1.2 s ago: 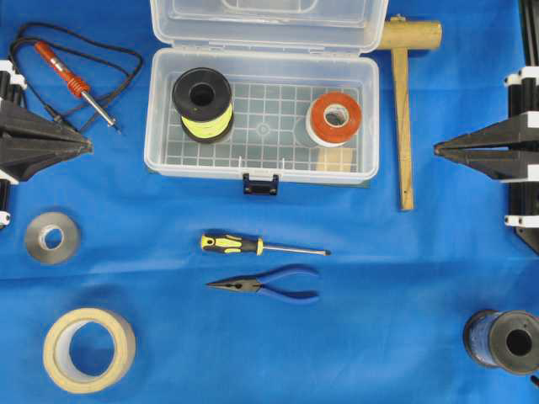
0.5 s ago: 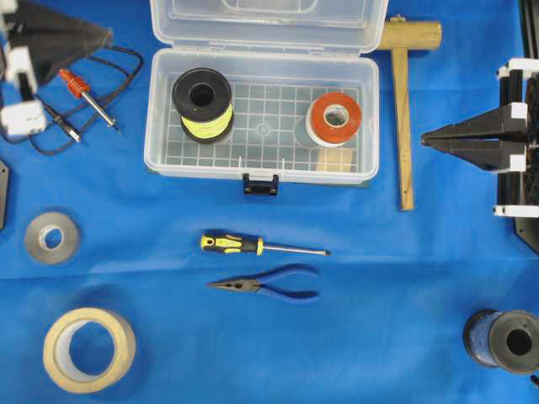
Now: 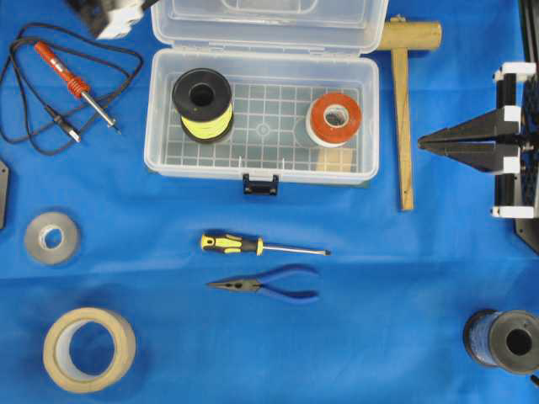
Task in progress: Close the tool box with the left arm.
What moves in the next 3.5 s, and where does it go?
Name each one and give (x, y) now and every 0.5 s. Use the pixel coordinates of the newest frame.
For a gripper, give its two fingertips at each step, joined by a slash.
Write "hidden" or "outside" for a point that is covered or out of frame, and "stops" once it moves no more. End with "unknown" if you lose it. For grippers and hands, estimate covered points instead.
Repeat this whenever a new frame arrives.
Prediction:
clear plastic tool box lid: (269, 12) (269, 12) (269, 12) (270, 14) (273, 26) (271, 65) (264, 98) (264, 98)
robot's left gripper: outside outside outside outside outside/(204, 53) (179, 95)/(175, 164) (139, 84)/(131, 166) (83, 98)/(78, 175)

